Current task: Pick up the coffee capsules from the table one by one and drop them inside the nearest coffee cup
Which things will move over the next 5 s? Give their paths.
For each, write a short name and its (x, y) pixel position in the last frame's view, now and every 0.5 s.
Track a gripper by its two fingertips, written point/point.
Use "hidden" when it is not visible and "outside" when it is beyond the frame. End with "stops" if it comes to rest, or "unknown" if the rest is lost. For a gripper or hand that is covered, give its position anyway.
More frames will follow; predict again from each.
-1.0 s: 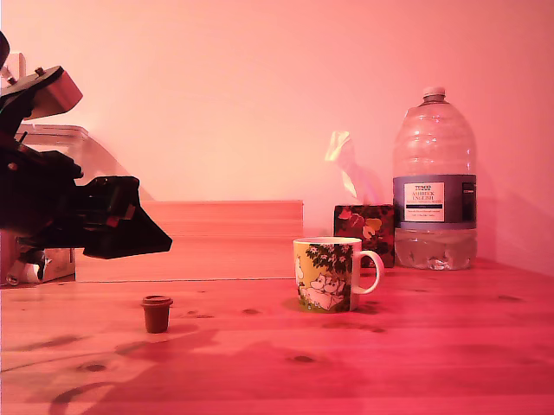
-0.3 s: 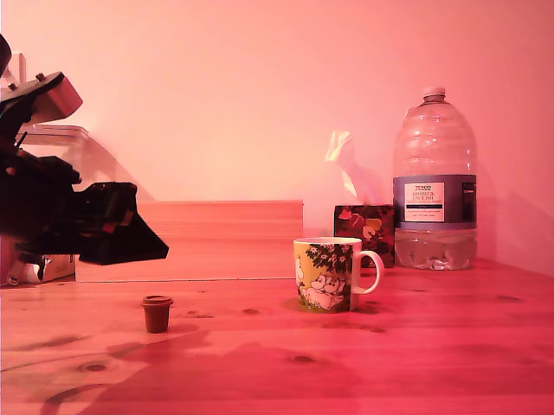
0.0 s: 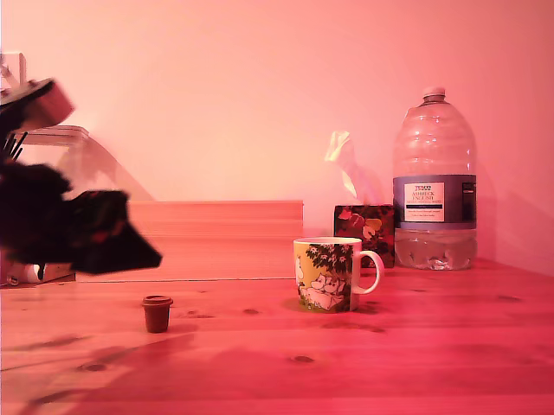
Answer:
brown coffee capsule: (157, 314) (157, 314) (157, 314) (157, 314) (160, 305) (177, 260) (195, 215) (212, 170) (241, 136) (281, 152) (317, 189)
black robot gripper: (158, 264)/(160, 258) (149, 278)/(151, 271) (143, 297)/(145, 290) (175, 320)/(170, 304) (176, 319)/(170, 303) (192, 273)/(186, 260) (208, 227)/(203, 217) (223, 181)/(220, 174) (250, 148)/(249, 141) (288, 166)/(291, 159) (322, 203)/(326, 197)

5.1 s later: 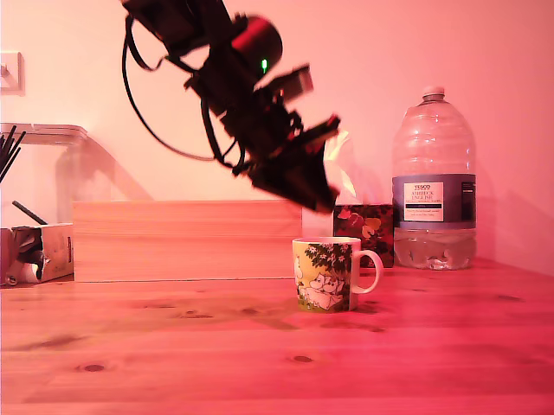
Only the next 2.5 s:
black robot gripper: (329, 211)/(333, 205) (320, 219)/(331, 212) (309, 210)/(338, 207) (313, 183)/(315, 180) (241, 136)/(244, 132) (198, 107)/(201, 103)

